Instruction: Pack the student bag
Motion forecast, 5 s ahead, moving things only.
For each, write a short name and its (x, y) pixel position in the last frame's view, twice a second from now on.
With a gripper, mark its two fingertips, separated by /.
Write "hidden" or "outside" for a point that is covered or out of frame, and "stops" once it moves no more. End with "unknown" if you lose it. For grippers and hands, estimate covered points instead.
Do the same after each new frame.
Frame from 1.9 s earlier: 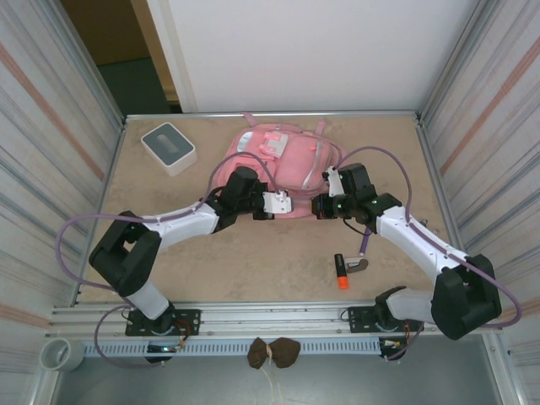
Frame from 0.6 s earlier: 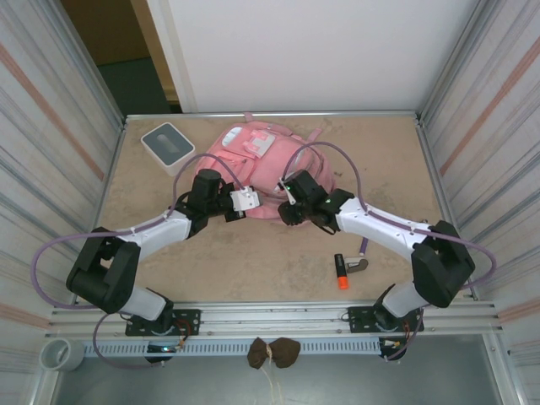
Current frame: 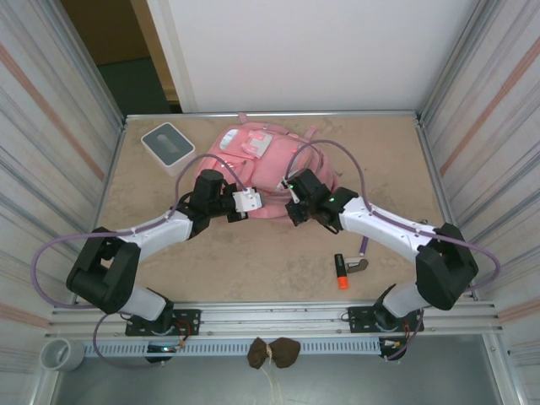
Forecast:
pink backpack: (266, 171) (265, 173) (264, 175) (264, 177) (263, 179) (263, 181) (264, 183) (264, 185) (265, 188) (263, 190) (262, 192)
robot's left gripper: (258, 199)/(258, 199) (259, 199)/(259, 199) (257, 191)/(261, 209) (286, 195)/(288, 210) (282, 203)/(282, 204) (270, 204)/(270, 206) (260, 194)/(265, 213) (291, 196)/(294, 217) (280, 206)/(280, 208) (246, 191)/(252, 209) (279, 199)/(282, 220)
robot's right gripper: (296, 206)/(297, 205) (306, 203)/(307, 203) (308, 202)/(308, 202) (298, 206)/(299, 206) (303, 206)/(303, 206) (316, 198)/(316, 198) (310, 200)/(310, 200) (306, 201)/(306, 201) (312, 203)/(312, 203) (308, 201)/(308, 201) (295, 207)/(295, 207)

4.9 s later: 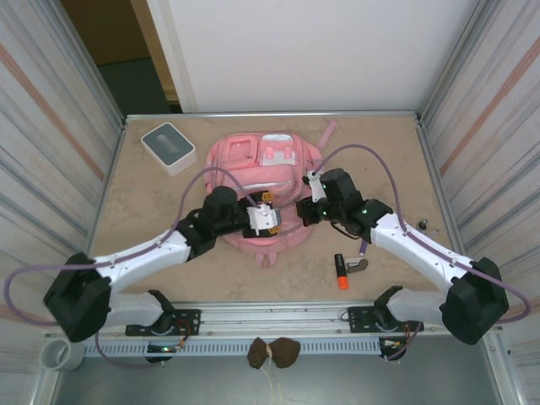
pink backpack: (262, 192) (262, 193) (261, 194) (261, 195) (266, 190) (272, 181) (267, 177) stops
robot's left gripper: (274, 199)/(279, 223) (274, 207)/(275, 209) (251, 209)/(252, 211) (251, 209)/(251, 211) (250, 208)/(252, 213) (215, 186)/(230, 193) (232, 188)/(260, 195) (229, 180)/(256, 189) (224, 188)/(241, 192) (226, 192)/(232, 193) (235, 195)/(235, 195)
robot's right gripper: (297, 206)/(297, 206) (301, 206)/(301, 206) (304, 192)/(305, 192) (319, 177)/(334, 181) (322, 180)/(323, 181) (308, 215)/(318, 218) (302, 199)/(319, 199) (299, 202)/(317, 202) (302, 203)/(320, 202) (303, 203)/(321, 203) (307, 202)/(327, 201)

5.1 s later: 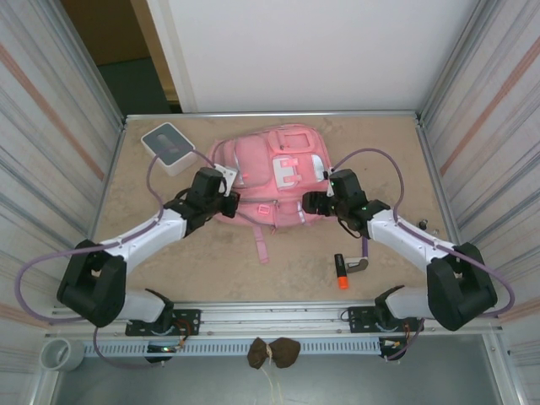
pink backpack: (267, 176) (267, 176) (267, 176) (267, 176) (269, 178) (273, 179) (278, 180) (283, 181) (284, 179) stops
robot's left gripper: (236, 196)/(237, 196) (226, 193)/(232, 195) (226, 188)/(237, 193) (230, 192)/(234, 194) (232, 193)/(234, 194) (245, 200)/(246, 201) (242, 203)/(243, 203) (244, 202)/(245, 203) (273, 205)/(273, 205) (275, 206)/(276, 206) (265, 206)/(265, 206)
robot's right gripper: (307, 199)/(328, 199) (306, 202)/(326, 204) (306, 203)/(326, 204) (305, 203)/(326, 204) (280, 200)/(297, 202) (263, 187)/(277, 193) (277, 190)/(278, 190) (289, 185)/(289, 185) (307, 174)/(310, 175) (303, 203)/(317, 208) (310, 202)/(310, 202)

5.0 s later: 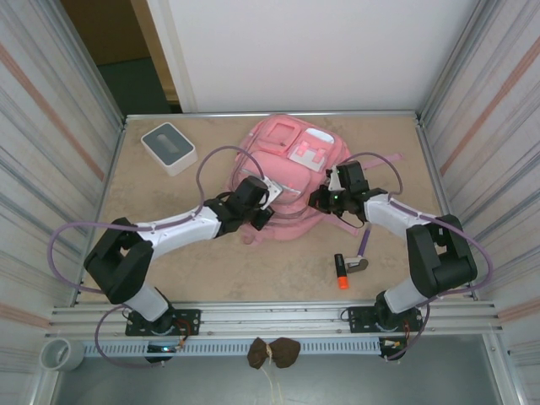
pink backpack: (288, 177) (283, 180) (272, 180) stops
robot's left gripper: (265, 206)/(266, 207) (254, 209)/(254, 209) (273, 214)/(273, 215) (273, 215)/(274, 216) (250, 214)/(251, 214) (261, 214)/(261, 215) (268, 218)/(269, 219) (252, 208)/(253, 209) (242, 191)/(261, 209) (285, 185)/(299, 209) (283, 182)/(293, 195)
robot's right gripper: (310, 202)/(310, 202) (316, 194)/(316, 194) (318, 181)/(329, 184) (311, 211)/(316, 213) (326, 205)/(326, 205) (330, 193)/(338, 194) (299, 192)/(314, 197) (302, 194)/(303, 195) (319, 193)/(334, 197) (344, 203)/(363, 210) (345, 207)/(365, 215)

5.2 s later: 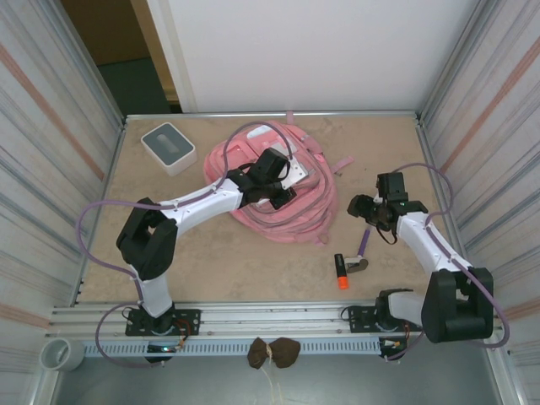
purple pen: (364, 240) (364, 240) (364, 240) (340, 200) (288, 180) hidden hidden hidden hidden hidden hidden
orange and black highlighter: (341, 271) (341, 271) (341, 271) (341, 271) (341, 271) (341, 271) (341, 271) (337, 267) (318, 247) (298, 191) (286, 176)
robot's left gripper: (287, 186)/(291, 193) (288, 185)/(289, 186) (286, 181)/(286, 181) (279, 169)/(279, 170) (281, 159)/(281, 160) stops
robot's right gripper: (354, 208)/(373, 217) (359, 223)/(372, 231) (366, 235)/(368, 236) (344, 188)/(346, 189) (289, 166)/(294, 171) (312, 195)/(328, 202) (334, 266)/(356, 270) (329, 271)/(344, 273) (315, 255)/(322, 256) (293, 183)/(298, 186) (303, 185)/(316, 193)

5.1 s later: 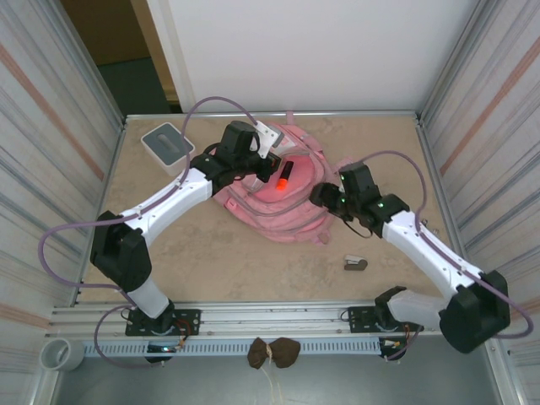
small grey stapler: (355, 263) (355, 263) hidden (349, 260) (348, 260) (289, 174) hidden hidden hidden hidden hidden
robot's left gripper: (279, 160)/(280, 160) (279, 160)/(280, 160) (280, 161)/(280, 161) (279, 161)/(280, 161) (280, 161)/(280, 161) (280, 161)/(281, 162) (280, 161)/(281, 162) (279, 162)/(279, 163) (289, 180)/(295, 185) (253, 181)/(268, 190) (238, 192)/(255, 193)
robot's right gripper: (314, 195)/(330, 203) (343, 252)/(372, 265) (334, 253)/(359, 266) (334, 250)/(353, 257) (336, 242)/(343, 244) (298, 173)/(306, 177) (291, 172)/(301, 177) (278, 171)/(287, 174) (330, 177)/(346, 183) (289, 181)/(303, 181) (286, 194)/(296, 194)

